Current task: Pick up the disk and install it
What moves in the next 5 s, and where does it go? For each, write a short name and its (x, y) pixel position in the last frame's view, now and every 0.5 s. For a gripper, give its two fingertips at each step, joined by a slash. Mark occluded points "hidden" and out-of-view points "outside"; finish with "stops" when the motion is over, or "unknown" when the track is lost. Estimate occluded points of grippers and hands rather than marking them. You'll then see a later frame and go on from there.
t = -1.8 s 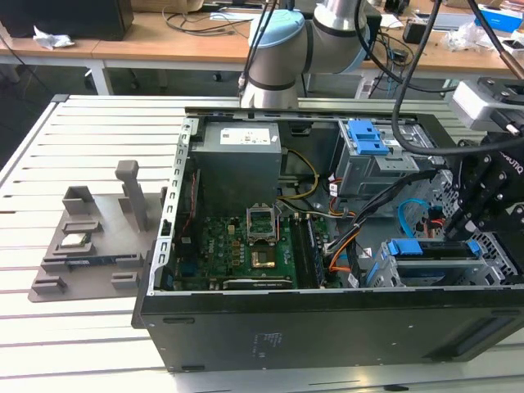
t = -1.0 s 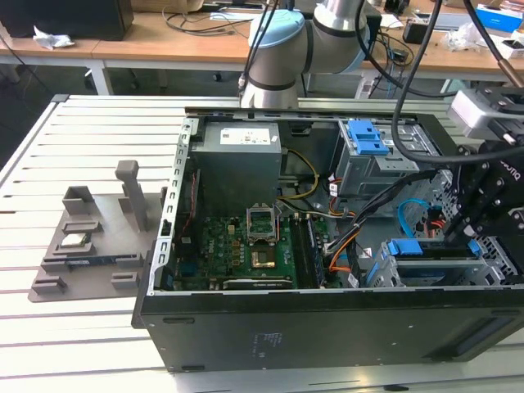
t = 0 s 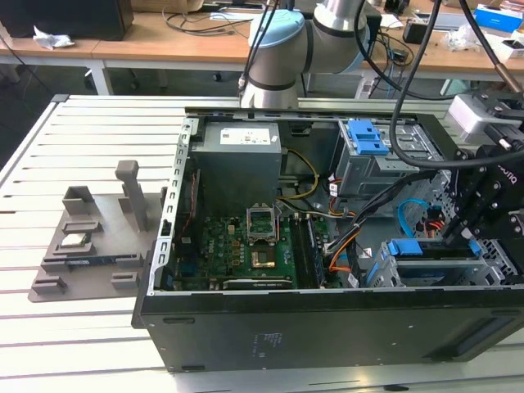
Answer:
black robot gripper: (444, 239)/(452, 249) (448, 231)/(456, 242) (452, 224)/(461, 234) (457, 216)/(465, 227) (461, 209)/(469, 220) (463, 205)/(471, 217) (463, 205)/(471, 217) (463, 205)/(471, 217) (460, 207)/(468, 218) (451, 204)/(460, 215) (438, 198)/(447, 208)

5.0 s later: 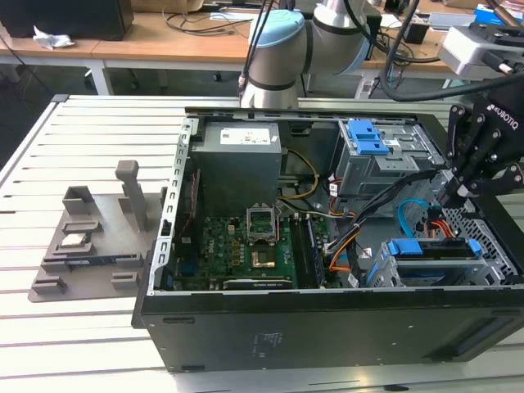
black robot gripper: (438, 198)/(447, 208) (436, 197)/(447, 211) (430, 199)/(441, 215) (422, 203)/(434, 219) (422, 205)/(432, 219) (424, 211)/(432, 224) (425, 221)/(433, 231) (427, 227)/(435, 237) (429, 231)/(437, 241) (430, 234)/(438, 244) (430, 235)/(438, 245)

